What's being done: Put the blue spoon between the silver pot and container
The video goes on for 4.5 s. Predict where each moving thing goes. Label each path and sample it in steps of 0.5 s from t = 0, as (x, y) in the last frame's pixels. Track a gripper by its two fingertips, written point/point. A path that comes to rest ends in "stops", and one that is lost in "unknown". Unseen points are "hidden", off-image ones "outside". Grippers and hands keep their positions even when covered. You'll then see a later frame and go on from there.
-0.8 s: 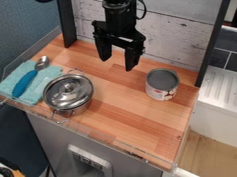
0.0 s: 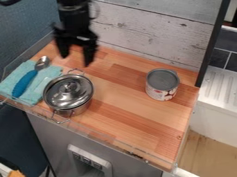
blue-handled spoon: (30, 77) (30, 77) (30, 77) (30, 77) (30, 77) (31, 73) (36, 50) (100, 51) (123, 70) (125, 80)
black robot gripper: (64, 57)/(87, 65) (45, 63)/(66, 72) (25, 70)/(46, 78) (17, 75)/(35, 81) (20, 78)/(33, 84) (22, 74)/(32, 78) (27, 50)/(38, 54) (93, 52)/(104, 56) (117, 72)/(128, 76) (118, 80)/(131, 85)

